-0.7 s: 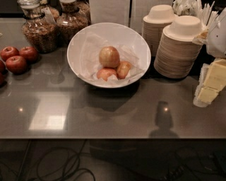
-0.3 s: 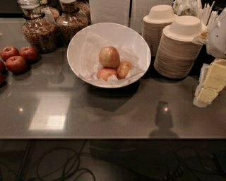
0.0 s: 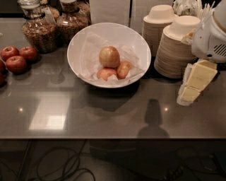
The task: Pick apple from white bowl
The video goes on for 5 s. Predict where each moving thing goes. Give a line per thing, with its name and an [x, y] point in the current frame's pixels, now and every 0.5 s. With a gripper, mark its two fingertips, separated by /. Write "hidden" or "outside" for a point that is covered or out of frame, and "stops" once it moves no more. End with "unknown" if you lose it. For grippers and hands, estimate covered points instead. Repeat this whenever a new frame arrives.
robot gripper with yellow fingers: [183, 103]/[183, 41] [149, 93]/[158, 35] [135, 87]/[148, 33] [129, 83]/[145, 33] [119, 75]/[139, 32] [111, 71]/[134, 33] [107, 72]/[128, 38] [102, 73]/[122, 43] [100, 71]/[115, 47] [100, 67]/[110, 50] [100, 66]/[109, 51]

